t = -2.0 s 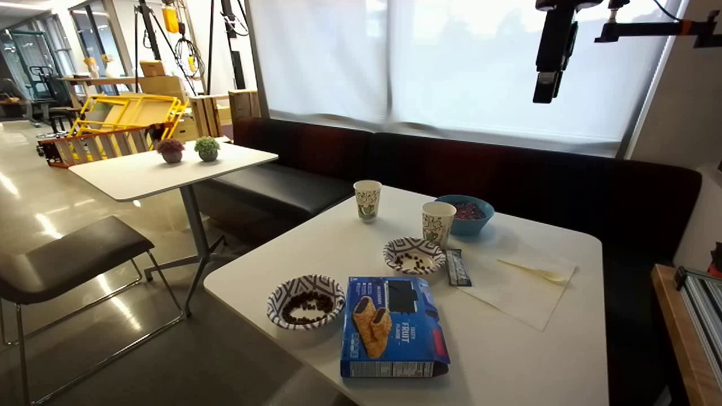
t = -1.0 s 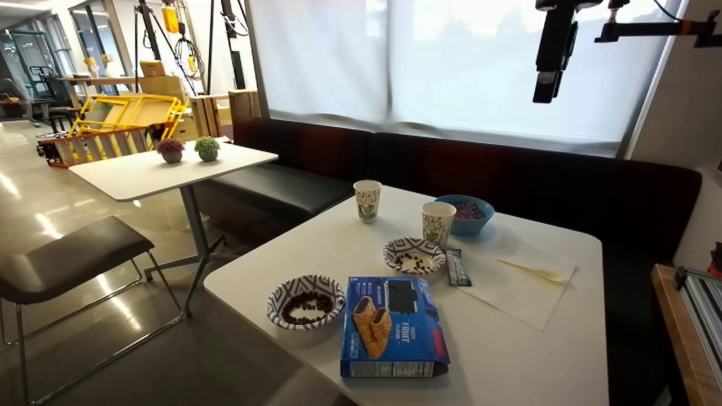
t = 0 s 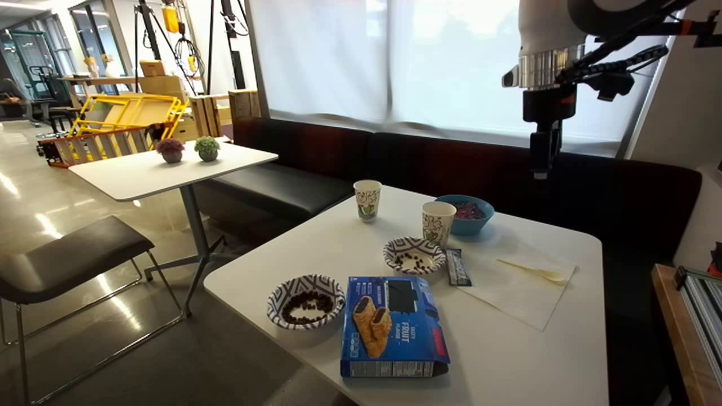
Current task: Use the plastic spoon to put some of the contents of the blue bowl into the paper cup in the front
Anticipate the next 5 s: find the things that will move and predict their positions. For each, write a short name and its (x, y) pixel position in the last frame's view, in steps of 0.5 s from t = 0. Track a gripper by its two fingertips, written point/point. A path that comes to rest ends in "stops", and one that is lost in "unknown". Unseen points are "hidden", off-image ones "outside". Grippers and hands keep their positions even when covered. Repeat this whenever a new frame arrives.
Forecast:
gripper: (549, 175)/(542, 191) (536, 204)/(530, 221) (535, 208)/(528, 224) (528, 228)/(520, 246) (519, 245)/(508, 262) (522, 253)/(514, 265) (530, 256)/(522, 267) (528, 263)/(522, 272) (527, 265)/(524, 271) stops

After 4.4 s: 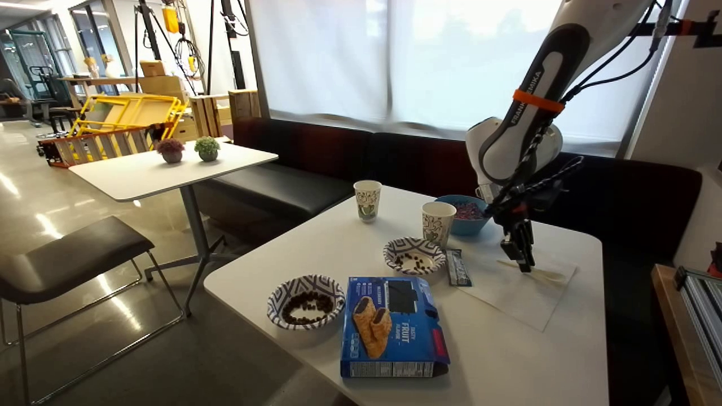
cream plastic spoon: (534, 271) (534, 271) (522, 259) (486, 224) (457, 192) (457, 183) (456, 180) (455, 182) (455, 186) (457, 190) (461, 192)
gripper: (529, 265)/(526, 271) (531, 266)/(528, 271) (528, 262)/(527, 265) (484, 225)/(481, 226) (456, 191)/(453, 192) (457, 180)/(454, 181) (456, 179)/(453, 180) (455, 180)/(452, 180) (456, 184)/(452, 184) (458, 188)/(455, 189) (464, 190)/(460, 190)

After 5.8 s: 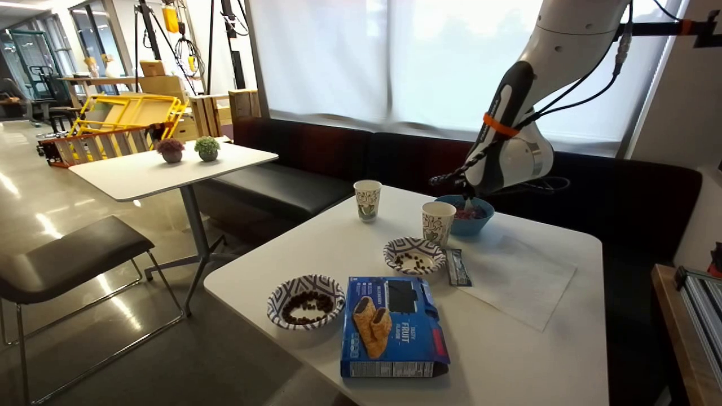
cream plastic spoon: (467, 195) (465, 195) (462, 194) (460, 194) (461, 193) (463, 192) (463, 193) (464, 192) (455, 186) (435, 178) (417, 172)
gripper: (468, 198)/(465, 198) (470, 200)/(466, 200) (467, 197)/(463, 197) (461, 194)/(457, 194) (462, 193)/(458, 193) (465, 192)/(461, 192) (465, 194)/(461, 195) (467, 193)/(463, 194) (462, 189)/(457, 190) (437, 181)/(433, 181) (420, 173)/(415, 173)

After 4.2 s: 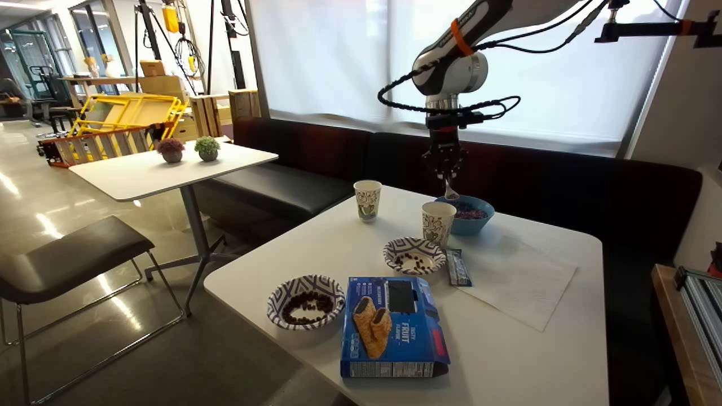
cream plastic spoon: (448, 184) (427, 174) (411, 170) (405, 169) (402, 169) (391, 168) (382, 169) (376, 170) stops
gripper: (452, 187)/(447, 187) (430, 177)/(426, 177) (415, 173)/(411, 173) (409, 172)/(405, 171) (407, 171)/(403, 171) (396, 172)/(392, 171) (386, 170)/(383, 169) (380, 173)/(377, 172) (377, 167)/(374, 165) stops

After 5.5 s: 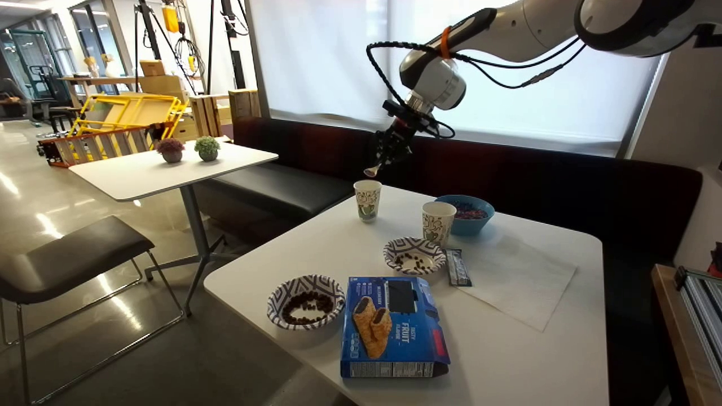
gripper: (381, 169)/(378, 167) (380, 173)/(377, 170) (378, 172)/(375, 169) (378, 172)/(375, 169) (378, 172)/(375, 169) (375, 169)/(372, 167) (373, 168)/(370, 165) (369, 166)/(367, 162) (370, 163)/(368, 160) stops

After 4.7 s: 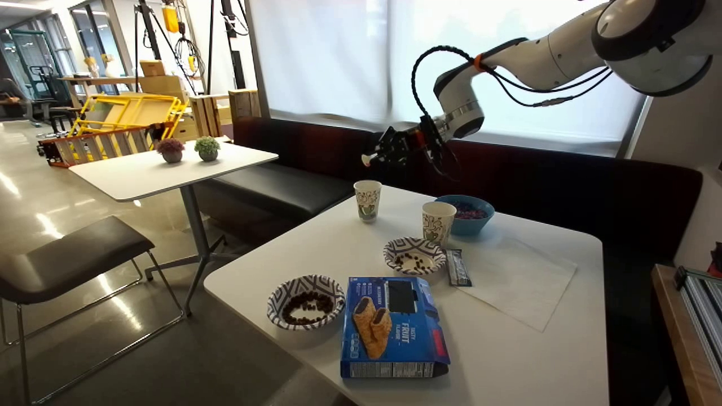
cream plastic spoon: (376, 155) (375, 154) (377, 148) (388, 150) (412, 157) (440, 163) (451, 165) (456, 165) (472, 168) (493, 180) (511, 196)
gripper: (372, 162)/(370, 158) (370, 160)/(369, 156) (373, 155)/(371, 151) (386, 155)/(384, 152) (412, 164)/(409, 162) (446, 169)/(442, 168) (456, 171)/(451, 171) (456, 171)/(452, 170) (473, 172)/(469, 171) (496, 183)/(492, 182) (515, 198)/(510, 197)

